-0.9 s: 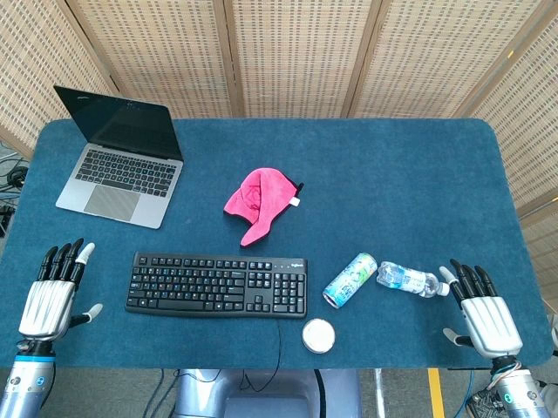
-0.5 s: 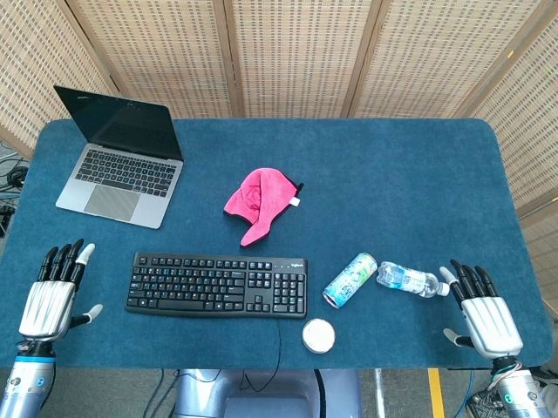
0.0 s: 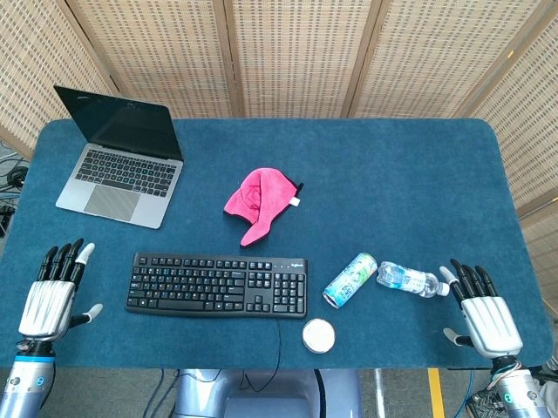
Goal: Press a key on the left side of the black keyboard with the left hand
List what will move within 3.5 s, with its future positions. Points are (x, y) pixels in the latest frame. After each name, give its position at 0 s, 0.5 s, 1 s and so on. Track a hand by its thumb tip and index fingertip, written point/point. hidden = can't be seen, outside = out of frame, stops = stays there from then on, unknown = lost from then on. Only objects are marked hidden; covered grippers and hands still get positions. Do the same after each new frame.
left robot hand: (100, 306)/(92, 245) (104, 305)/(95, 245) (112, 297)/(121, 255) (123, 309)/(142, 276) (130, 314)/(149, 285) (133, 314)/(151, 286) stops

